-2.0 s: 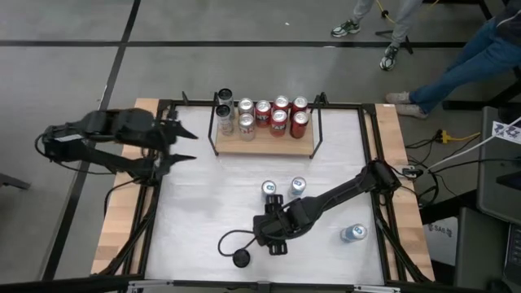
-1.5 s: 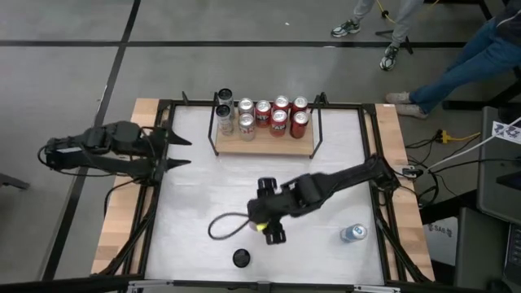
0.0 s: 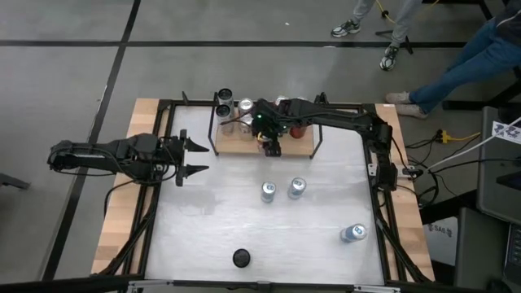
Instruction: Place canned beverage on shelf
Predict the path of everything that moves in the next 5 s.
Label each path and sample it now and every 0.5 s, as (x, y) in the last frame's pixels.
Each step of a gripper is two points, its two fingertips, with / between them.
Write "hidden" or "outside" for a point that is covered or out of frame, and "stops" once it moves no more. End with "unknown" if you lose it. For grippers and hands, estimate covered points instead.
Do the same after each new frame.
robot's right gripper: (263, 145)/(262, 131) (262, 140)/(262, 125) (262, 140)/(262, 125) (262, 141)/(262, 124) (264, 138)/(264, 121) (263, 138)/(264, 121) (263, 138)/(263, 121) (263, 138)/(263, 121) (263, 138)/(263, 120) (263, 135)/(263, 118) (264, 133)/(265, 116)

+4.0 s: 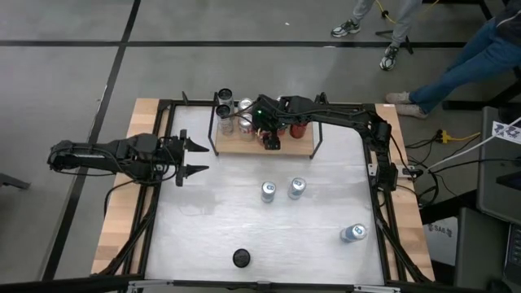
robot's left gripper: (210, 151)/(209, 166) (210, 151)/(209, 166) (210, 151)/(209, 166) (210, 151)/(209, 166) (210, 151)/(209, 166) (210, 151)/(209, 166) (210, 151)/(209, 166) (210, 152)/(209, 167) (214, 168)/(210, 183) (224, 194)/(217, 210) (227, 216)/(219, 232)
robot's right gripper: (263, 138)/(263, 120) (263, 135)/(263, 118) (264, 133)/(265, 116) (264, 131)/(265, 114) (264, 131)/(265, 113) (265, 127)/(267, 109) (258, 157)/(255, 136) (254, 213)/(249, 190) (262, 252)/(260, 228) (260, 263)/(259, 240) (257, 257)/(257, 234)

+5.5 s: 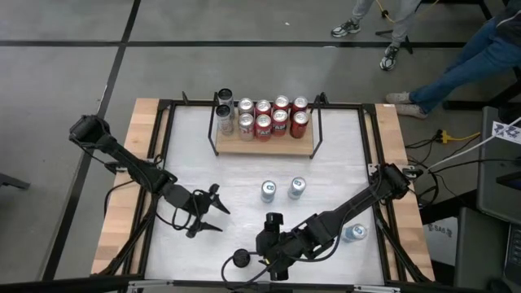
robot's left gripper: (230, 214)/(223, 230) (228, 215)/(223, 232) (231, 225)/(227, 242) (238, 234)/(234, 251) (236, 239)/(231, 256) (233, 243)/(227, 260) (232, 244)/(227, 262) (232, 245)/(226, 262) (232, 248)/(225, 265) (234, 242)/(225, 266) (236, 245)/(225, 270)
robot's right gripper: (259, 259)/(258, 236) (256, 271)/(255, 247) (255, 266)/(256, 243) (251, 266)/(252, 244) (248, 257)/(250, 235) (246, 254)/(250, 232) (244, 249)/(249, 228) stops

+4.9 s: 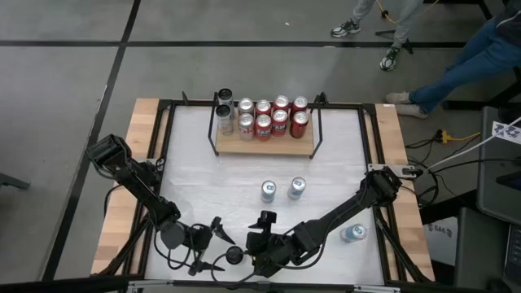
silver can with black top: (235, 256) (236, 256) (236, 256) (236, 256) (236, 256) (236, 256) (239, 235) (242, 214) (239, 169) (227, 141) (225, 137)
robot's left gripper: (235, 245)/(225, 269) (243, 245)/(234, 272) (247, 243)/(238, 271) (242, 242)/(235, 269) (241, 244)/(235, 271) (243, 243)/(238, 267) (242, 247)/(239, 262) (244, 232)/(241, 248) (239, 163)/(240, 178) (226, 129)/(229, 143) (225, 124)/(228, 136)
robot's right gripper: (246, 249)/(249, 227) (250, 249)/(253, 227) (261, 243)/(264, 221) (262, 243)/(264, 221) (261, 243)/(264, 221) (261, 242)/(264, 220) (262, 242)/(264, 220) (273, 227)/(277, 205) (290, 211)/(294, 189) (280, 196)/(281, 175) (271, 183)/(271, 163)

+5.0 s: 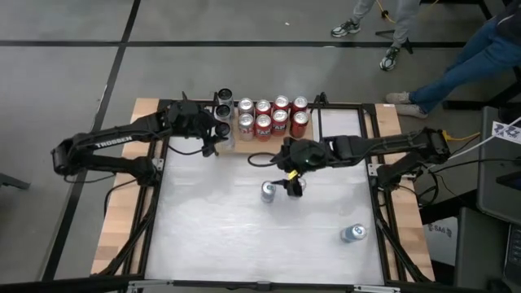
robot's left gripper: (225, 124)/(228, 136) (223, 123)/(226, 135) (226, 123)/(229, 134) (225, 122)/(229, 135) (223, 119)/(228, 132) (223, 118)/(229, 134) (222, 115)/(228, 131) (217, 106)/(224, 124) (219, 118)/(223, 136) (222, 127)/(224, 146) (224, 136)/(224, 154)
robot's right gripper: (271, 183)/(271, 163) (271, 183)/(271, 163) (272, 184)/(271, 163) (272, 184)/(271, 163) (272, 184)/(271, 163) (272, 184)/(271, 163) (272, 184)/(271, 163) (272, 184)/(271, 163) (271, 183)/(271, 164) (271, 191)/(269, 171) (272, 198)/(265, 178)

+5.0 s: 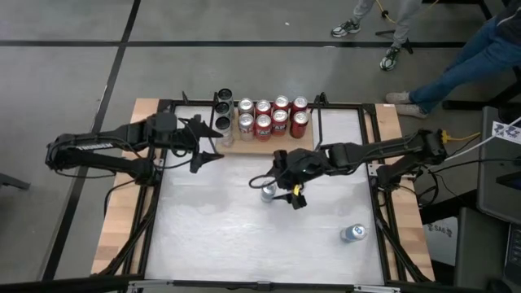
slim light blue can: (268, 192) (268, 192) (267, 192) (265, 191) (265, 191) (265, 191) (265, 191) (267, 190) (271, 186) (275, 181) (297, 151)
robot's left gripper: (224, 136)/(224, 154) (230, 143)/(230, 162) (237, 150)/(238, 168) (238, 152)/(238, 170) (238, 154)/(238, 173) (238, 154)/(238, 173) (238, 154)/(238, 173) (238, 156)/(238, 174) (238, 155)/(238, 174) (234, 147)/(236, 166) (234, 147)/(236, 166)
robot's right gripper: (272, 198)/(265, 178) (269, 200)/(262, 182) (270, 201)/(263, 183) (268, 198)/(262, 180) (267, 200)/(260, 182) (268, 198)/(261, 180) (267, 197)/(261, 179) (267, 197)/(262, 181) (267, 195)/(263, 183) (276, 185)/(273, 172) (295, 154)/(295, 141)

